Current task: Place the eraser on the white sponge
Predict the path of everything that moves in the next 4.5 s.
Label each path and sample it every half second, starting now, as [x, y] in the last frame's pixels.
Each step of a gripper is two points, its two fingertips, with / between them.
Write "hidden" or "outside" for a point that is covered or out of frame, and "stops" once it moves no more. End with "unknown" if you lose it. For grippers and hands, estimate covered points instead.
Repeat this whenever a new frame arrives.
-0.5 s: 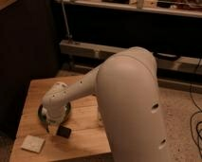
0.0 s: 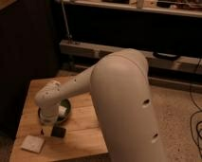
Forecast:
black eraser: [53, 131] [51, 131] [49, 131] [47, 130] [45, 130] [43, 130] [39, 133] [30, 135] [29, 137] [29, 137]
robot's right gripper: [47, 130]/[48, 128] [42, 131]/[43, 129] [36, 132]/[36, 130] [30, 134]/[31, 132] [31, 135]/[31, 132] [37, 130]/[37, 127] [33, 136]/[35, 125] [21, 136]/[21, 134] [20, 140]/[20, 137] [20, 146]/[20, 131]

